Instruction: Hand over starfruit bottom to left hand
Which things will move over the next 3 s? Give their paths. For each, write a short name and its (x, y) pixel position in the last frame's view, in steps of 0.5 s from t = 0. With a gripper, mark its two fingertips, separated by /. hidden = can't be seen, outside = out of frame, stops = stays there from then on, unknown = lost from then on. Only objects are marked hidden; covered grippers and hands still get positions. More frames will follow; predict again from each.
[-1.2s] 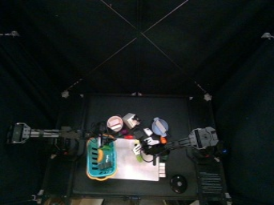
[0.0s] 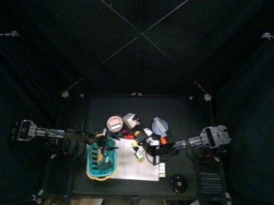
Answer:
light green starfruit piece: (134, 146) (135, 150) stops
robot's left gripper: (120, 141)/(117, 151) (128, 144)/(124, 154) (134, 151)/(129, 160) (135, 152)/(130, 160) (137, 150)/(133, 158) stops
robot's right gripper: (132, 150)/(137, 145) (134, 155)/(136, 149) (135, 157)/(136, 150) (135, 155)/(136, 149) stops

